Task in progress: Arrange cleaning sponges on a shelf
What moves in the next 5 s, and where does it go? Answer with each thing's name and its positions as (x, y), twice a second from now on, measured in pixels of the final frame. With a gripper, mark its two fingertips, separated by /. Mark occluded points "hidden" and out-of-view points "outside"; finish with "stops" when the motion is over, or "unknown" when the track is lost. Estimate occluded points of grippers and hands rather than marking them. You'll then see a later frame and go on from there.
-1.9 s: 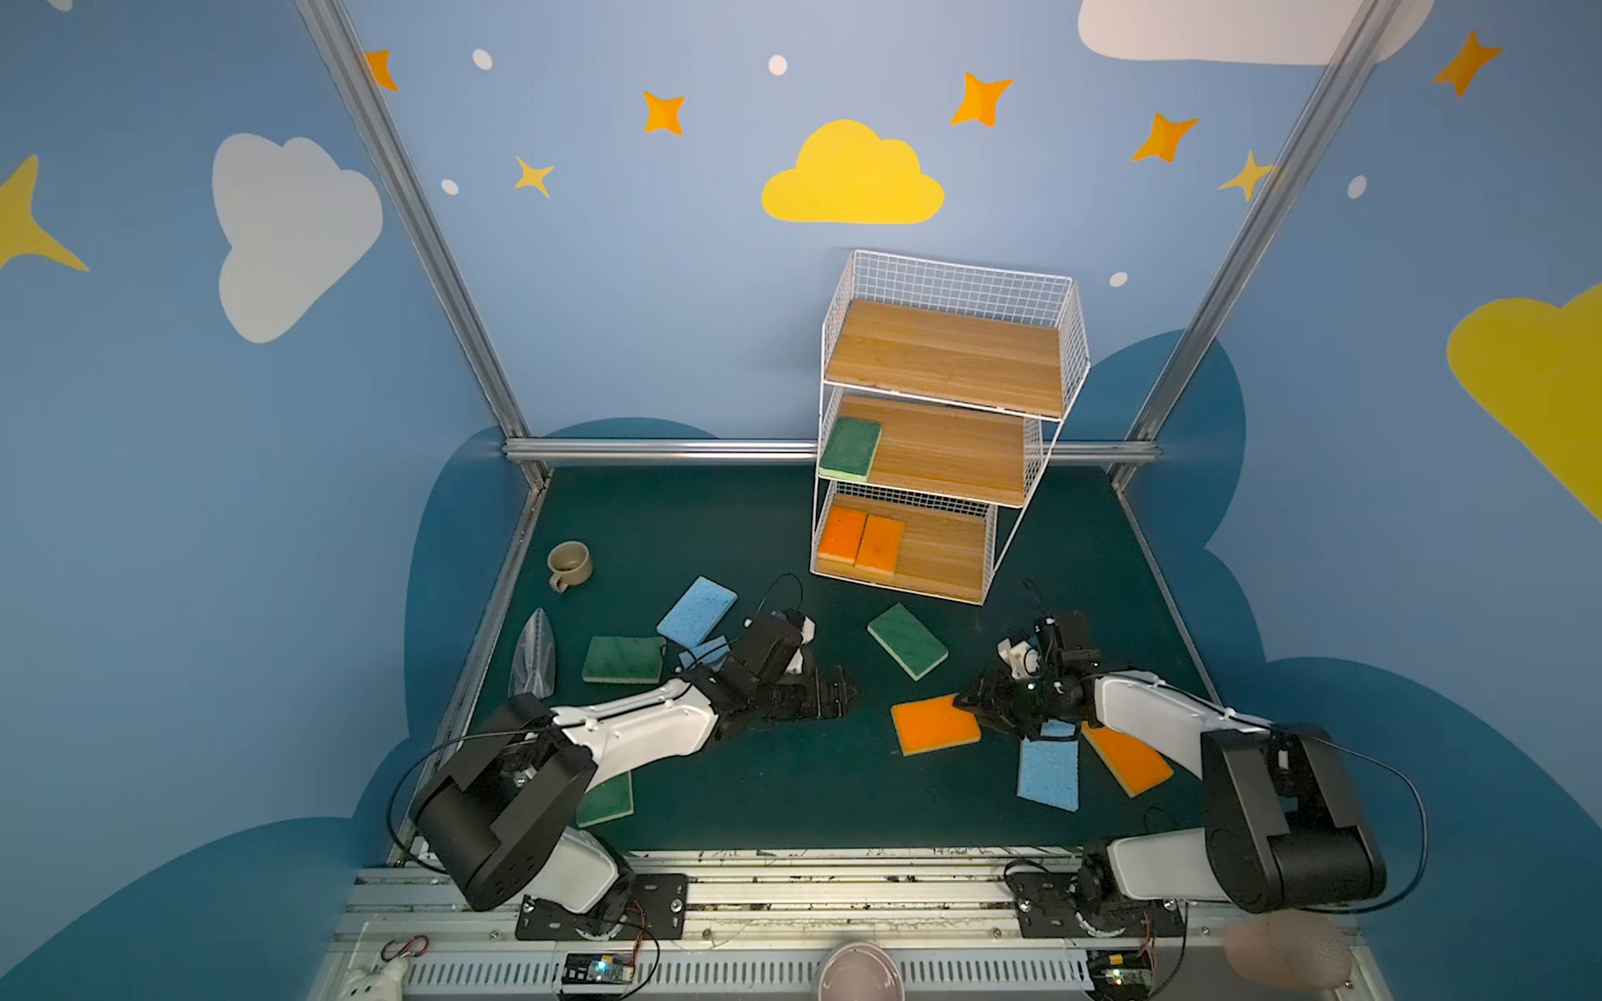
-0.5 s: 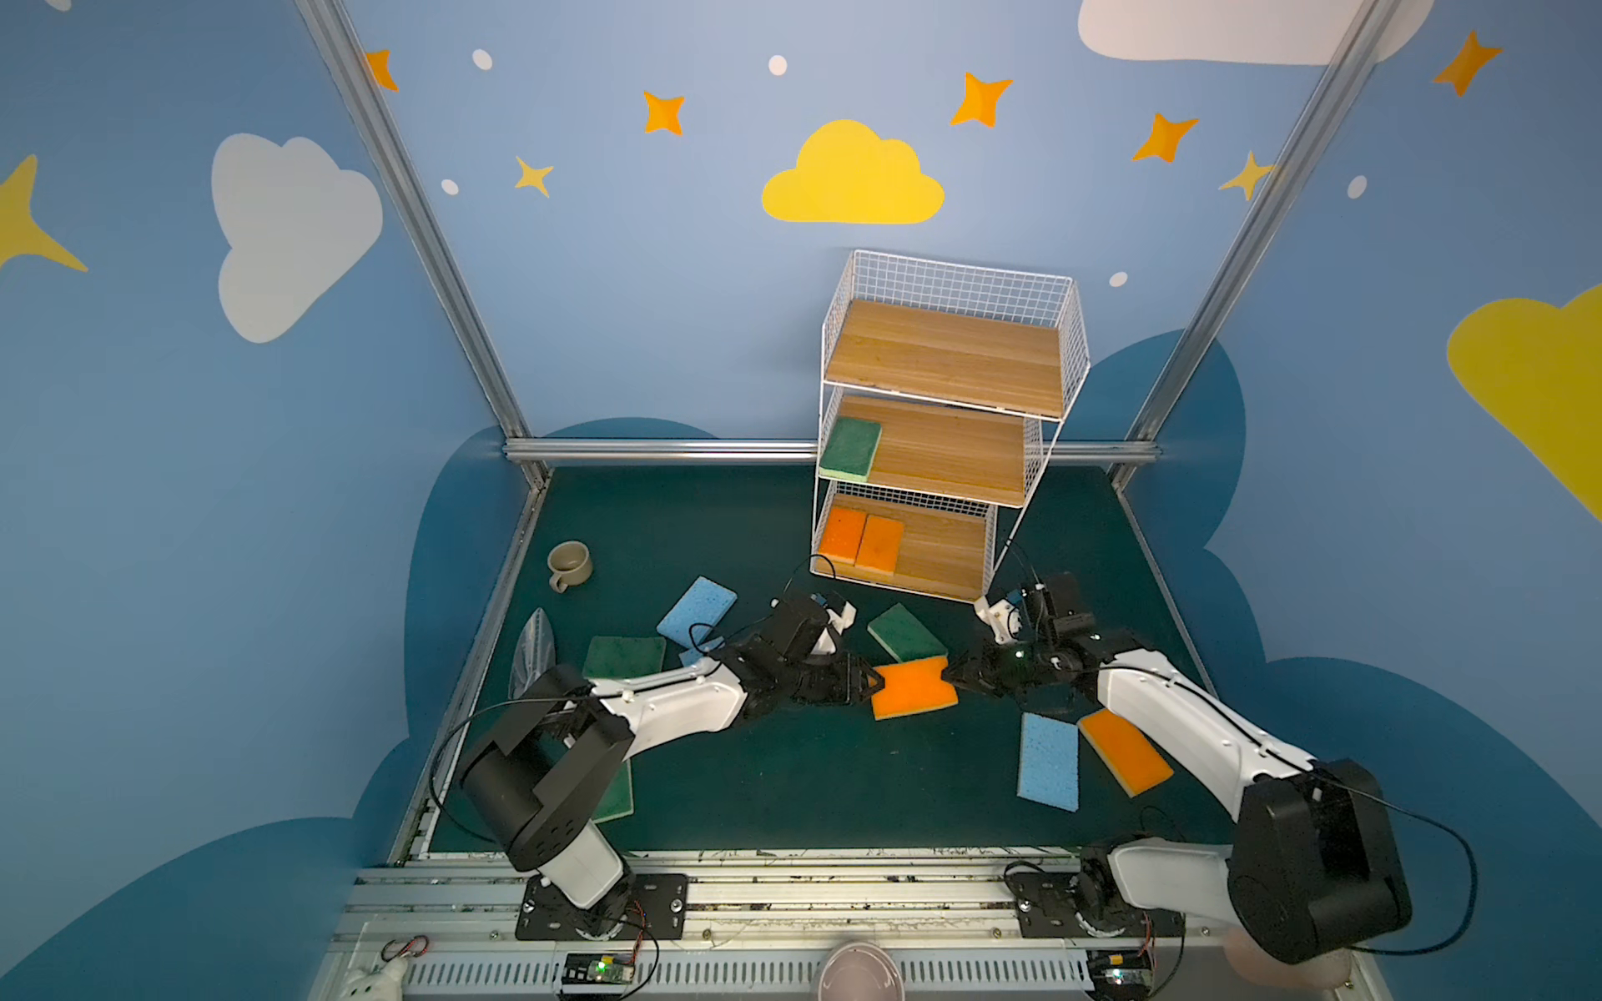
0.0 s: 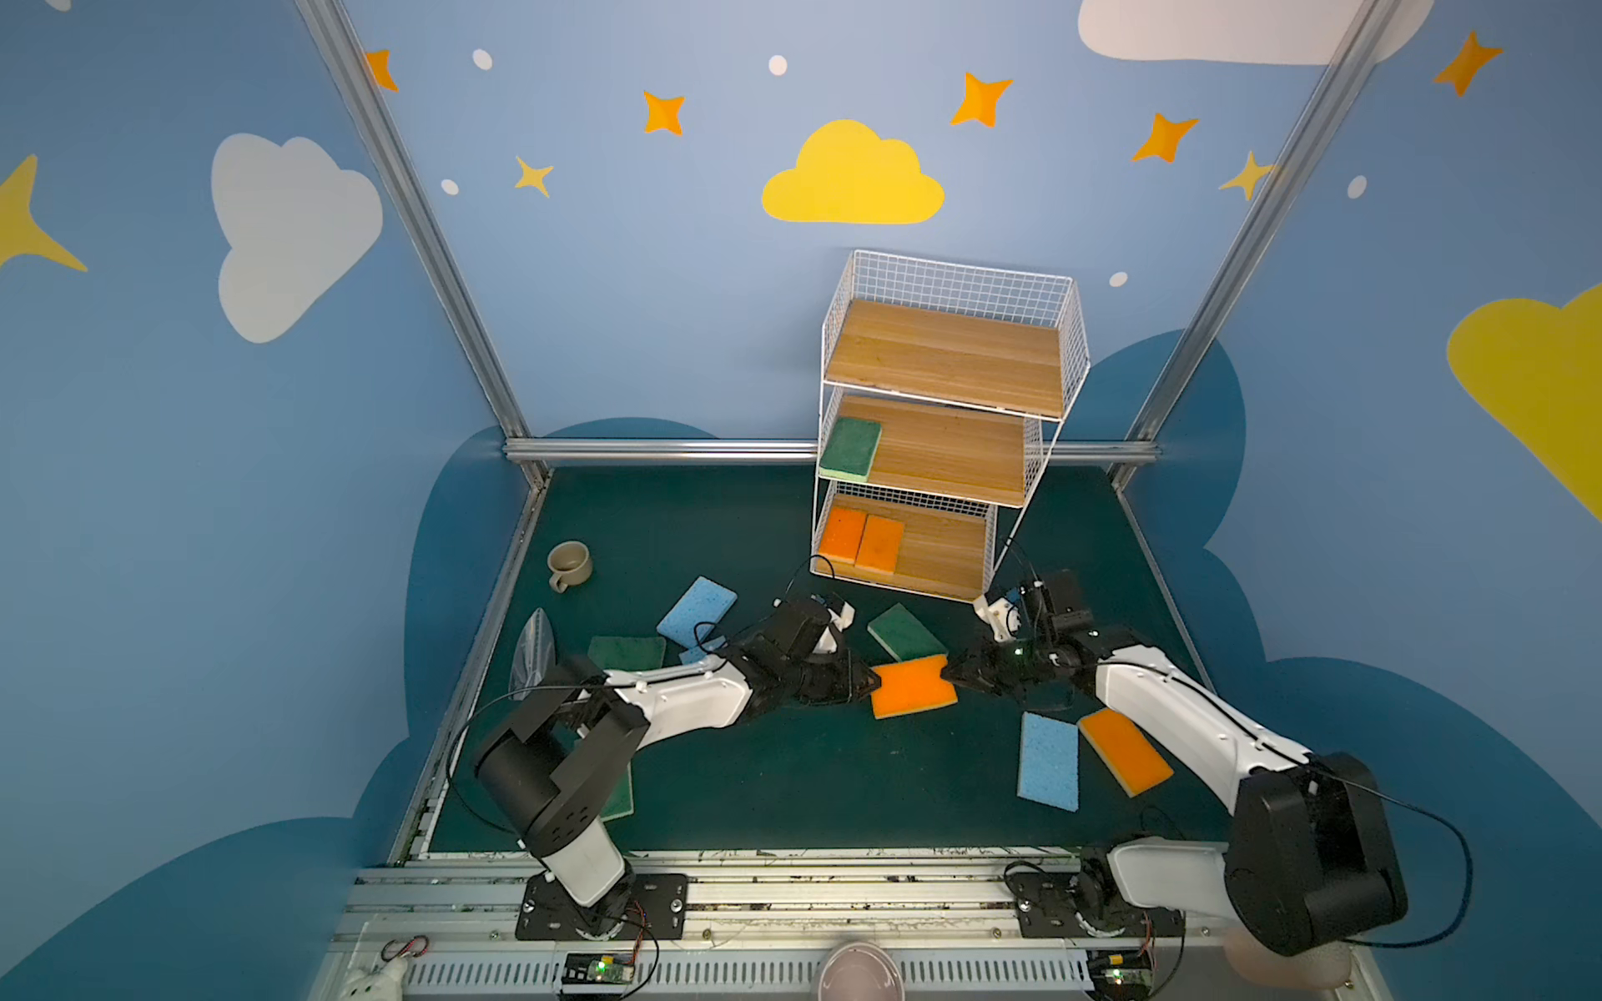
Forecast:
orange sponge: (914, 686) (916, 686) (911, 633) (939, 571) (939, 543) (929, 552) stops
left gripper: (884, 678)/(881, 688) (884, 678)/(881, 686) (886, 641)/(889, 651) (931, 591)/(936, 598) (951, 556)/(959, 566) (949, 557)/(959, 567) (951, 552)/(963, 564) (949, 550)/(965, 565) (940, 559)/(958, 576) (902, 587)/(919, 608) (859, 618)/(872, 645)
right gripper: (941, 671)/(949, 681) (931, 661)/(954, 683) (991, 643)/(1006, 676) (1011, 653)/(1024, 691) (1006, 653)/(1021, 691) (1002, 655)/(1018, 693) (1001, 656)/(1016, 693) (1001, 656)/(1016, 693) (997, 656)/(1012, 693) (977, 661)/(995, 693) (955, 664)/(975, 692)

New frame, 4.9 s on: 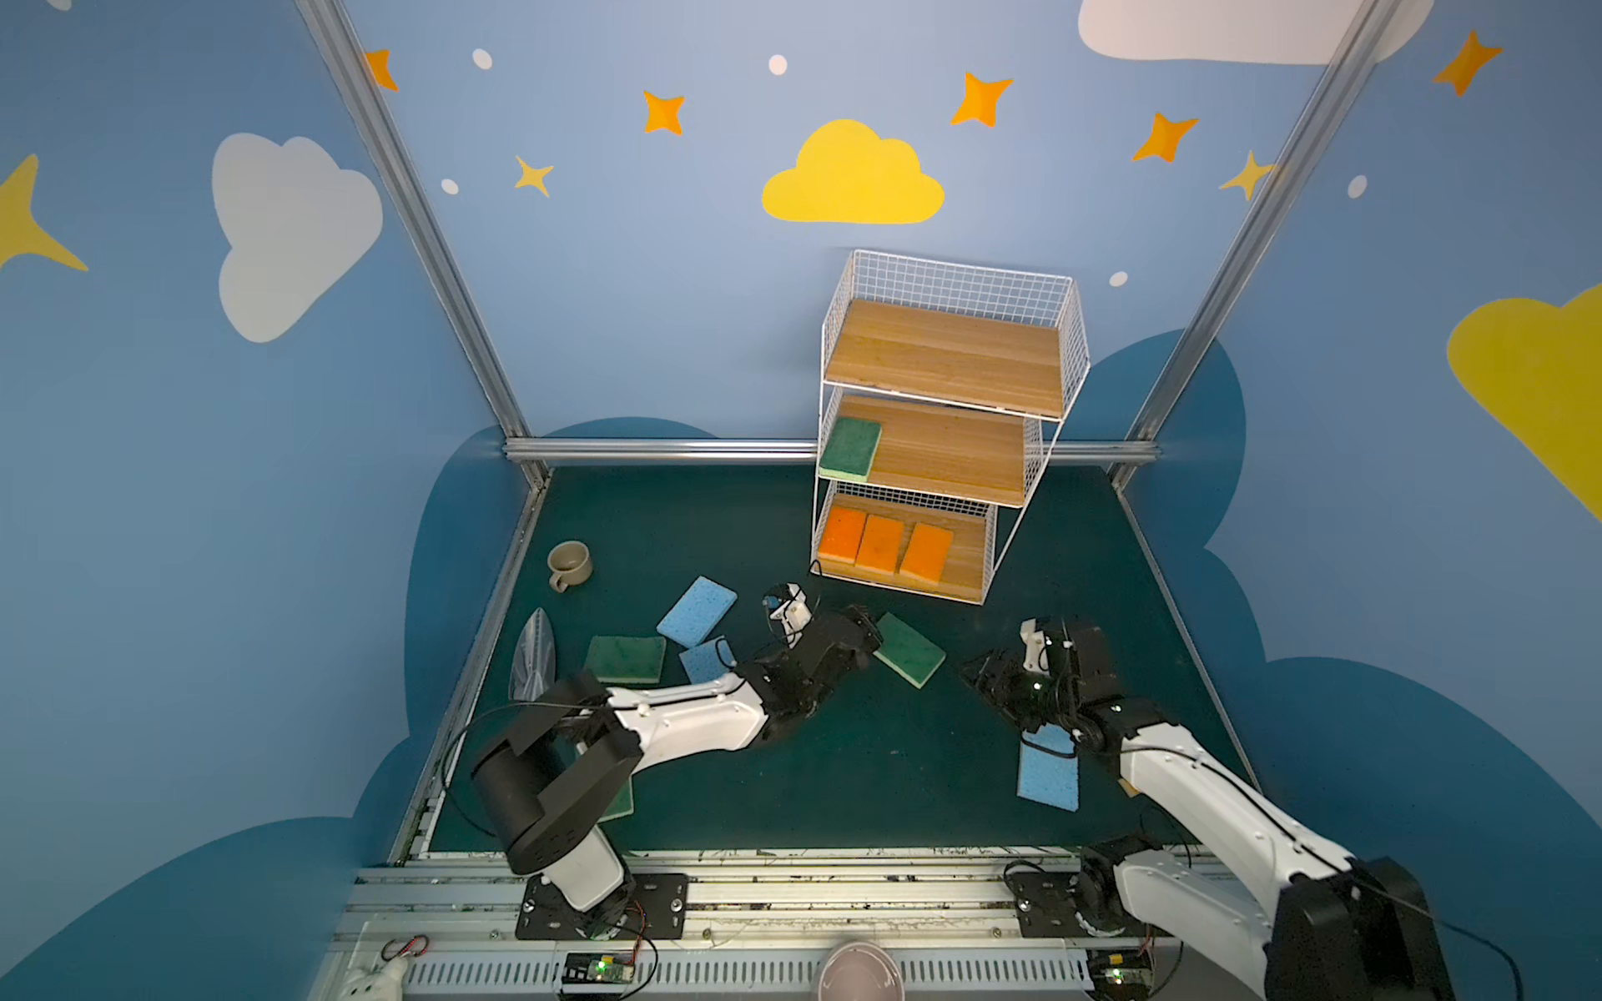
green sponge: (906, 648) (903, 648) (901, 648) (897, 648) (890, 666) (916, 611) (936, 538) (946, 463) (919, 455) (909, 455) (899, 450)
left gripper: (866, 613)/(881, 638) (832, 640)/(836, 670) (810, 653)/(810, 685) (817, 653)/(815, 686) (825, 661)/(822, 690) (802, 665)/(798, 695) (764, 661)/(758, 693) (738, 656)/(741, 686) (723, 656)/(733, 683) stops
right gripper: (959, 666)/(979, 693) (941, 657)/(959, 686) (930, 657)/(945, 677) (931, 652)/(939, 663) (923, 661)/(931, 669) (947, 622)/(954, 631) (961, 566)/(969, 573) (956, 493)/(966, 495) (921, 458)/(931, 455) (901, 448)/(914, 445) (894, 440)/(909, 440)

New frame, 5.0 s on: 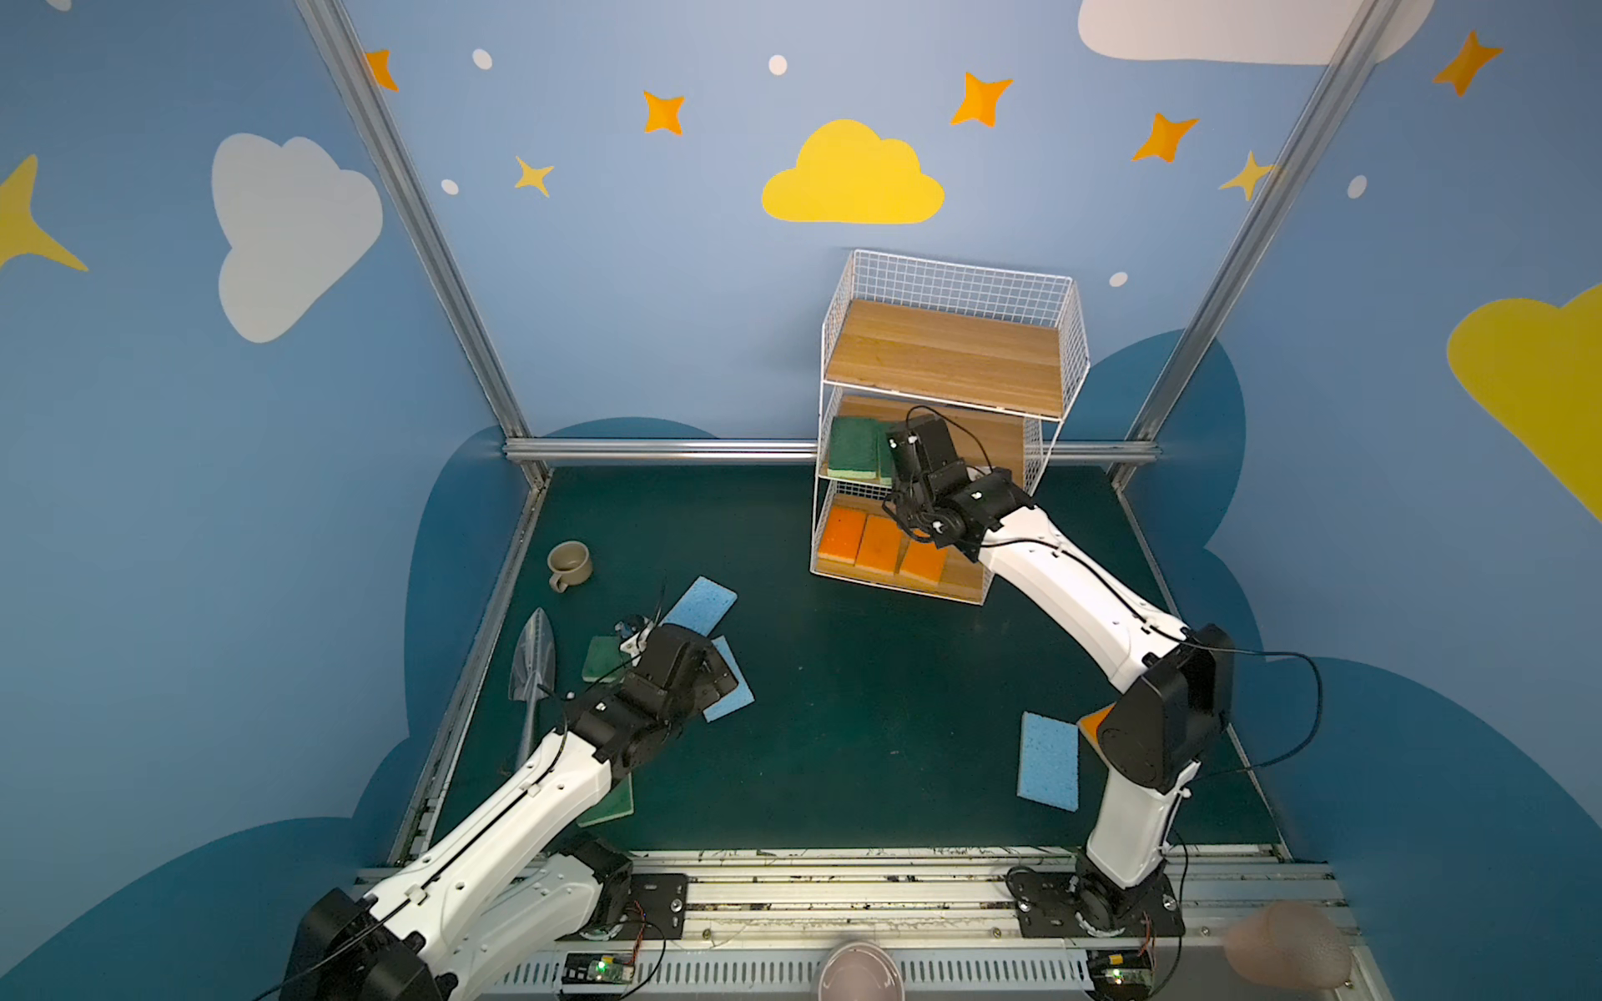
blue sponge: (716, 678) (716, 678) (716, 678) (716, 678) (716, 678) (716, 678) (717, 678) (733, 670) (798, 646) (842, 633) (862, 609)
left gripper: (721, 656)/(733, 683) (721, 656)/(733, 683) (720, 657)/(732, 684) (718, 658)/(731, 686) (714, 664)/(727, 692) (701, 680)/(712, 705) (707, 670)/(714, 695) (723, 662)/(726, 679) (784, 645)/(784, 656) (827, 631)/(825, 641) (819, 629)/(823, 648)
right gripper: (894, 440)/(909, 440) (892, 440)/(907, 440) (887, 443)/(905, 441) (868, 456)/(894, 443) (863, 486)/(887, 471) (856, 567)/(880, 584) (865, 603)/(885, 623) (881, 607)/(901, 627) (876, 624)/(896, 642) (864, 612)/(878, 626) (877, 590)/(887, 602)

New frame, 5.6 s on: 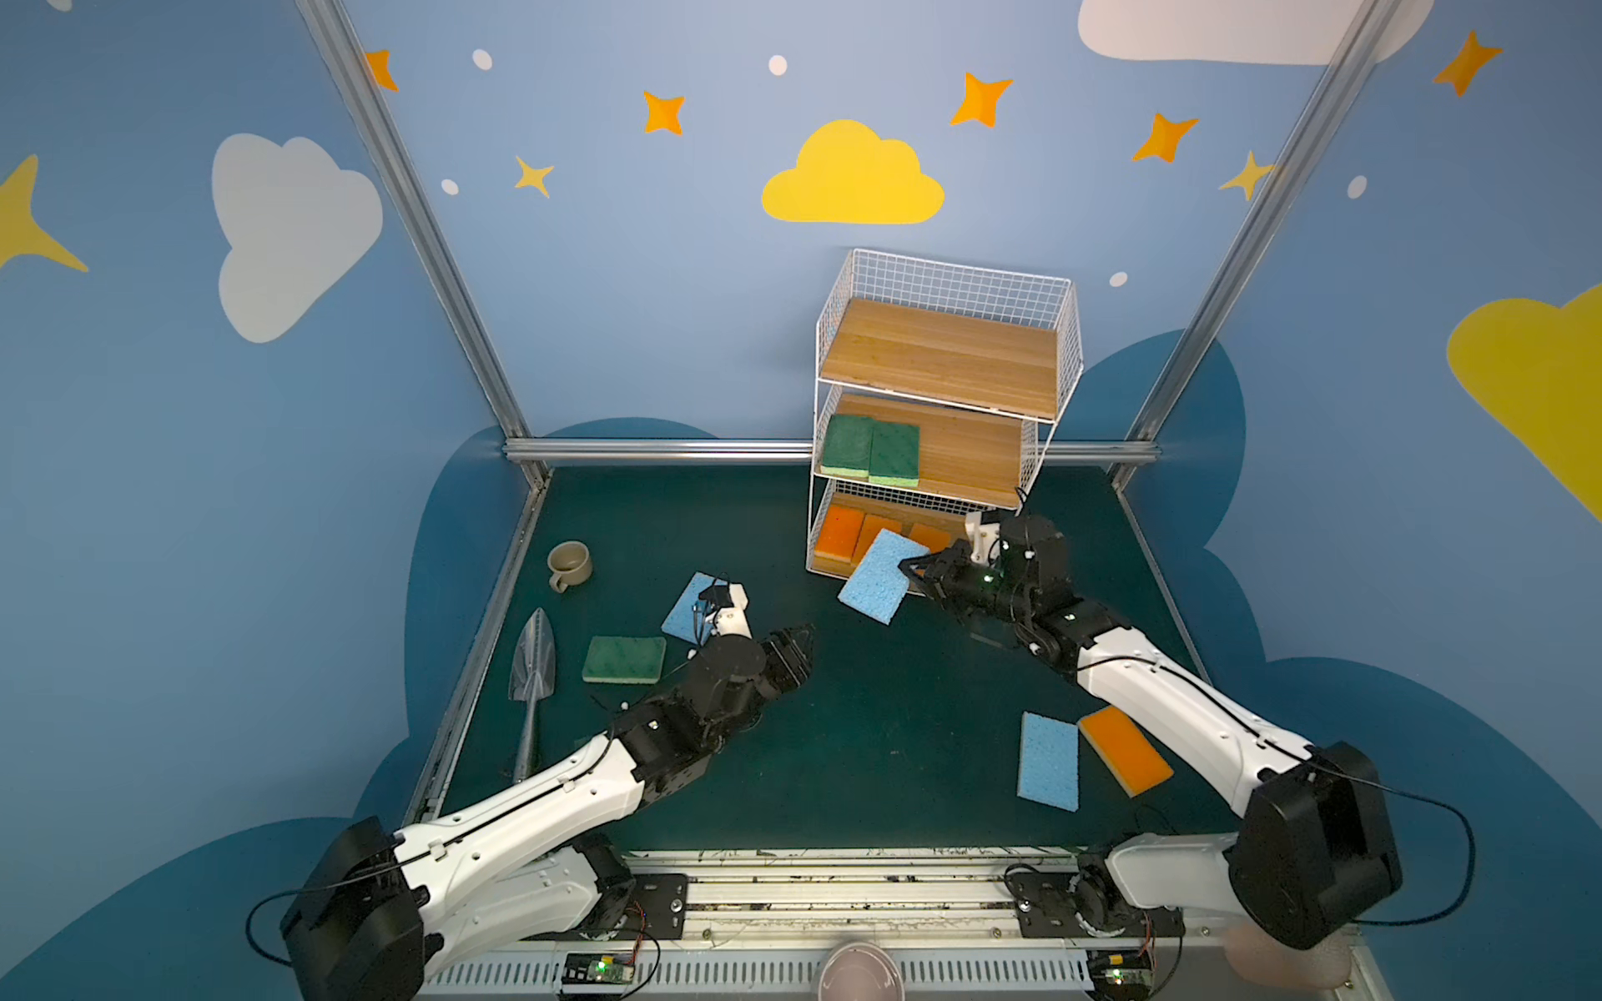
blue sponge: (881, 576) (876, 569) (871, 563) (868, 561) (866, 561) (864, 546) (855, 458) (885, 368) (882, 338) (863, 337) (858, 341)
left gripper: (798, 631)/(811, 663) (813, 618)/(827, 646) (828, 606)/(842, 630) (838, 587)/(851, 608) (838, 581)/(848, 595) (836, 566)/(844, 574) (825, 482)/(833, 491) (857, 392)/(864, 402) (865, 357)/(874, 367) (850, 357)/(860, 367) (847, 356)/(862, 367)
right gripper: (901, 563)/(906, 573) (896, 557)/(901, 567) (891, 551)/(896, 561) (886, 548)/(893, 558) (883, 546)/(893, 561) (886, 543)/(904, 575) (909, 566)/(931, 599) (926, 576)/(947, 608) stops

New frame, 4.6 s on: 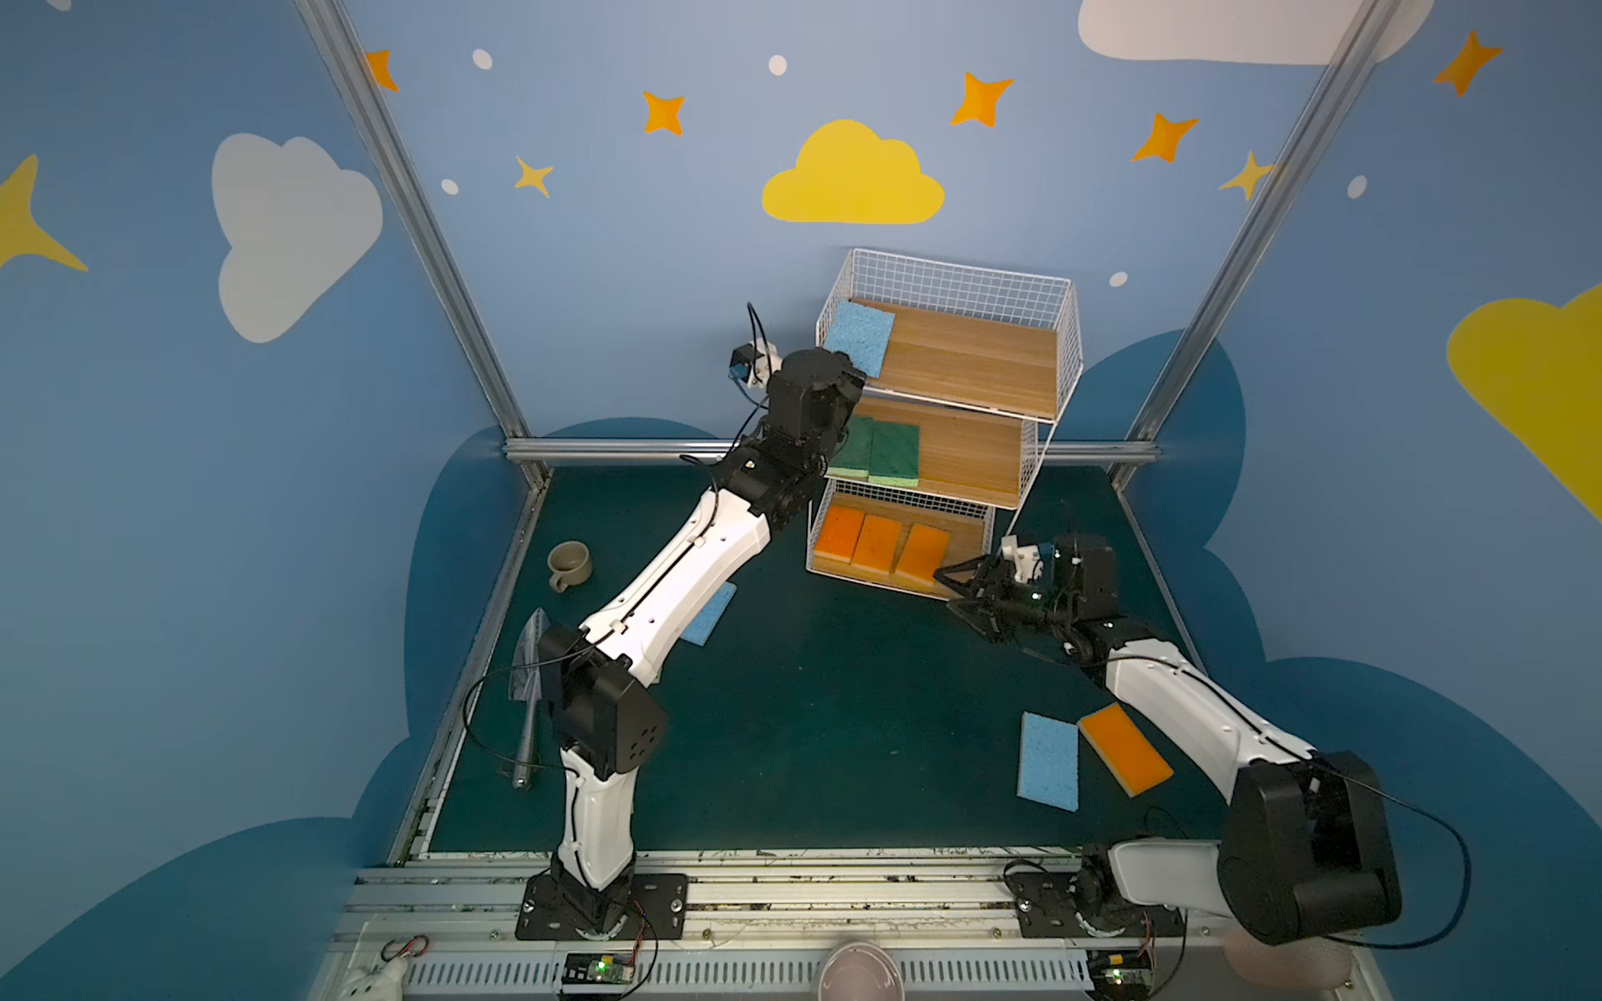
blue sponge: (1049, 761) (1049, 761) (1049, 761) (1049, 761) (1049, 761) (1049, 761) (1024, 748) (923, 695) (920, 692) (919, 686) (905, 686)
left gripper: (846, 358)/(856, 368) (847, 356)/(863, 367) (848, 353)/(870, 366) (790, 442)/(812, 461) (779, 539)/(793, 567) (809, 606)/(816, 639) (806, 629)/(810, 664) (796, 647)/(800, 681) (807, 666)/(806, 697) (813, 673)/(811, 703) (836, 676)/(832, 705)
right gripper: (936, 573)/(954, 608) (936, 573)/(954, 608) (936, 573)/(954, 608) (900, 600)/(923, 627) (919, 649)/(946, 668) (986, 700)/(1013, 717) (992, 715)/(1016, 740) (908, 667)/(929, 688) (928, 688)/(945, 703) (921, 706)/(941, 718) (907, 696)/(931, 710)

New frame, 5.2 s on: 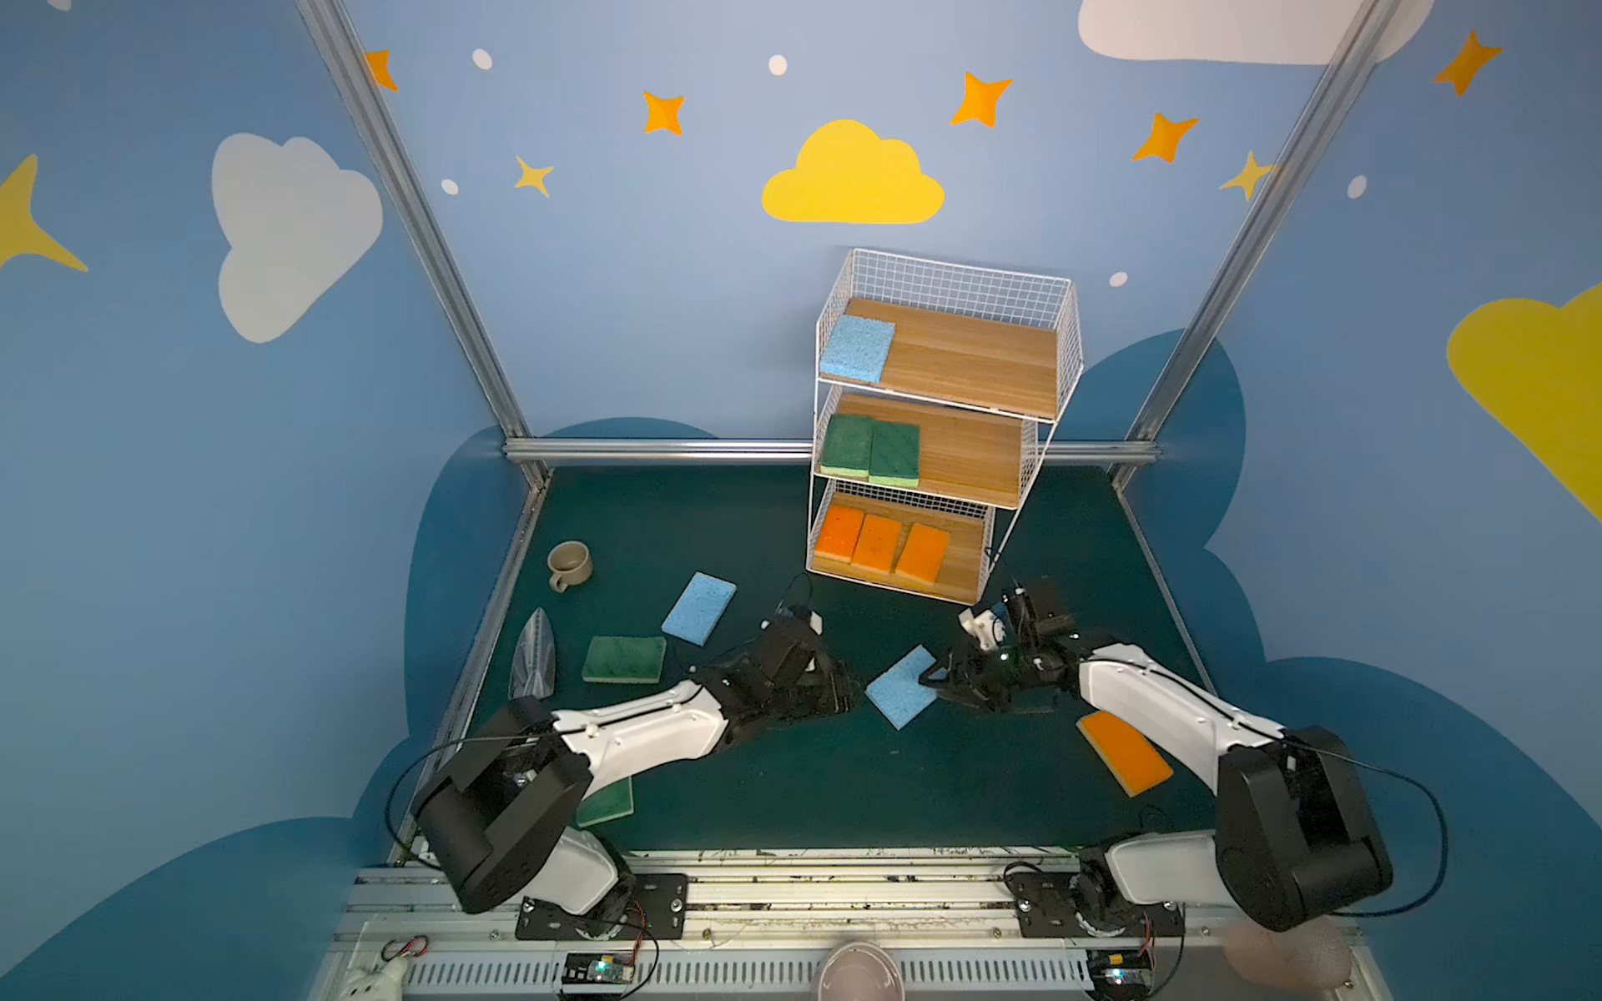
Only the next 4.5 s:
blue sponge: (904, 686) (909, 686) (918, 683) (917, 638) (909, 540) (922, 356) (938, 318) (934, 342) (936, 355) (943, 363)
left gripper: (856, 678)/(851, 706) (879, 678)/(873, 707) (900, 676)/(893, 701) (888, 647)/(888, 663) (871, 567)/(877, 578) (892, 403)/(901, 415) (920, 363)/(930, 374) (919, 373)/(929, 384) stops
right gripper: (919, 678)/(944, 696) (956, 677)/(980, 697) (982, 671)/(1004, 696) (993, 671)/(1014, 697) (1003, 663)/(1023, 690) (1005, 637)/(1024, 662) (1005, 624)/(1021, 649) stops

